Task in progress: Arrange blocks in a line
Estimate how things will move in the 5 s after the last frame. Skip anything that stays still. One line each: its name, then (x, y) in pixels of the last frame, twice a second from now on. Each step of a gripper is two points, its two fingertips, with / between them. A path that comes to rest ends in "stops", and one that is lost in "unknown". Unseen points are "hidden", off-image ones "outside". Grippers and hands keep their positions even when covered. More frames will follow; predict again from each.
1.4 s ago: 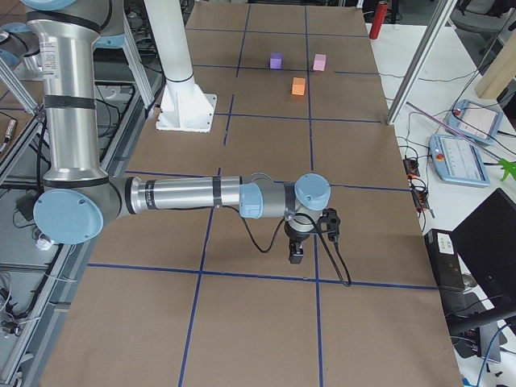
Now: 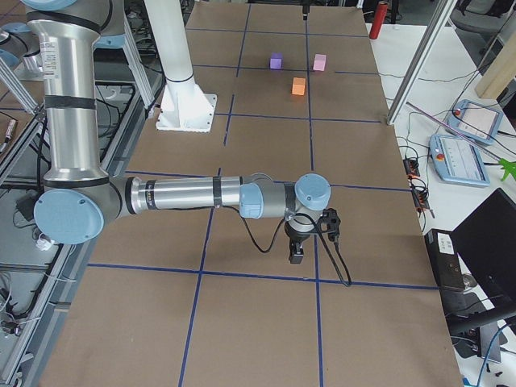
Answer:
orange block: (298, 86) (298, 86) (298, 86) (298, 86) (298, 86) (298, 81) (299, 67) (299, 60) stops
right gripper: (305, 20)/(305, 15) (303, 43)/(303, 37) (302, 66)/(302, 59) (301, 85)/(301, 77) (297, 89)/(297, 82) (295, 85)/(295, 79) (296, 71)/(296, 65) (298, 60)/(298, 54) (301, 51)/(301, 46) (307, 34)/(307, 29) outside

